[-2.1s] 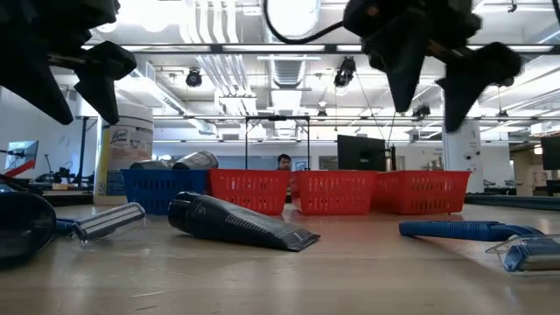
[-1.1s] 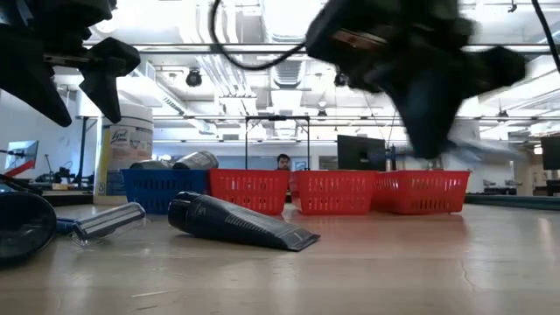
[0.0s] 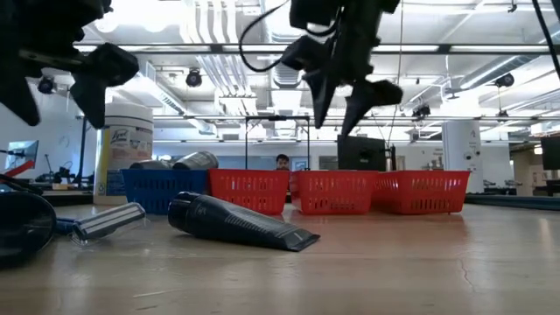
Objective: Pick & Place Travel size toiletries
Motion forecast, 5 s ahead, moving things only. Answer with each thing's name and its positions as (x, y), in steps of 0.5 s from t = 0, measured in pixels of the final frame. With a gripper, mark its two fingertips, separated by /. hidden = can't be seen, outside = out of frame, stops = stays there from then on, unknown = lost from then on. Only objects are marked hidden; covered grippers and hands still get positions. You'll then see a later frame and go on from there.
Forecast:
blue razor with clear cap: (93, 224) (93, 224) (93, 224) (99, 222) (163, 139) hidden hidden hidden hidden hidden hidden
robot's left gripper: (102, 123)/(42, 120) (84, 189)/(12, 193) (69, 232)/(15, 240) (75, 228)/(58, 230) (127, 155)/(119, 155) outside outside outside outside outside (252, 43)/(258, 20)
robot's right gripper: (319, 128)/(342, 137) (357, 108)/(396, 120) (381, 97)/(421, 109) (372, 88)/(407, 101) (350, 42)/(373, 60) outside outside outside outside outside (295, 43)/(298, 45)

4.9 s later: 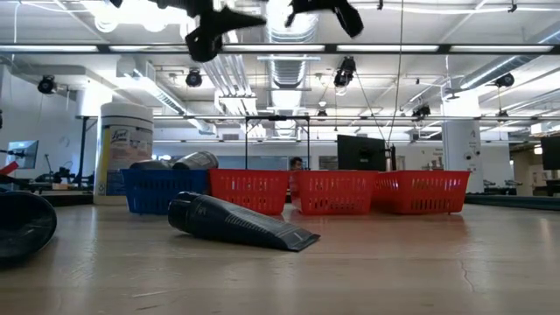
dark tube with round cap: (19, 227) (19, 227) (19, 227) (19, 227) (19, 227) (19, 227) (28, 217) (74, 162) (139, 144) (217, 152) hidden
robot's left gripper: (265, 18)/outside (208, 87)/(216, 68) (192, 94)/(200, 78) (172, 103)/(167, 89) (90, 129)/(25, 115) (59, 202)/outside (84, 233)/outside (72, 232)/outside (217, 112)/(223, 103) (248, 136)/(257, 129) (253, 156)/(269, 145)
robot's right gripper: (284, 10)/(286, 13) (302, 149)/(306, 151) (327, 181)/(333, 183) (316, 154)/(333, 161) (329, 93)/(349, 106) (350, 86)/(373, 101) (359, 90)/(382, 104) (368, 81)/(386, 94) (381, 55)/(398, 67) (399, 72)/(418, 83) (397, 69)/(417, 82)

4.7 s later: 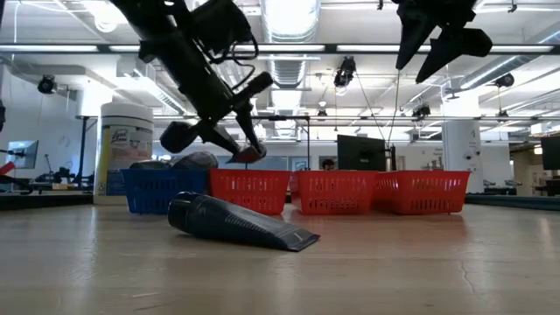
black tube with white print: (238, 222) (238, 222) (238, 222) (238, 222) (239, 223) (242, 199) (242, 98) hidden hidden hidden hidden
robot's left gripper: (249, 156)/(259, 149) (248, 151)/(269, 136) (233, 108)/(204, 95) (230, 172)/(188, 174) (236, 213)/(187, 224) (218, 207)/(199, 212) (230, 113)/(245, 105) (236, 157)/(253, 149) (230, 159)/(253, 149) (227, 58)/(236, 39) (153, 64)/(157, 42)
robot's right gripper: (398, 70)/(417, 82) (396, 69)/(418, 82) (395, 68)/(418, 83) (395, 68)/(417, 82) (399, 72)/(419, 85) (399, 72)/(420, 86) (399, 74)/(421, 87) (399, 74)/(421, 87) (398, 73)/(421, 87) (389, 59)/(405, 79) (376, 30)/(389, 46)

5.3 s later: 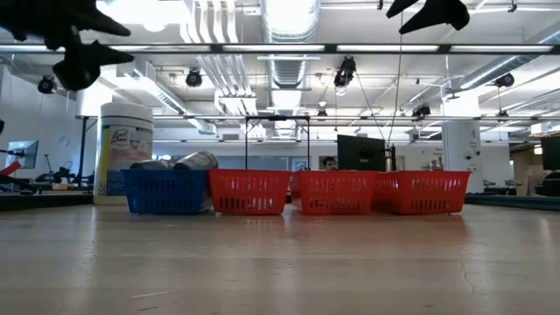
robot's left gripper: (137, 68)/(136, 46) (141, 70)/(134, 49) (145, 91)/(141, 74) stops
robot's right gripper: (386, 18)/(398, 33) (388, 29)/(402, 44) outside outside/(394, 20) (418, 37)/(412, 77) (416, 60)/(412, 95) (415, 68)/(413, 98) (430, 47)/(424, 75) (469, 24)/(443, 44) (466, 48)/(441, 66) (468, 47)/(439, 69)

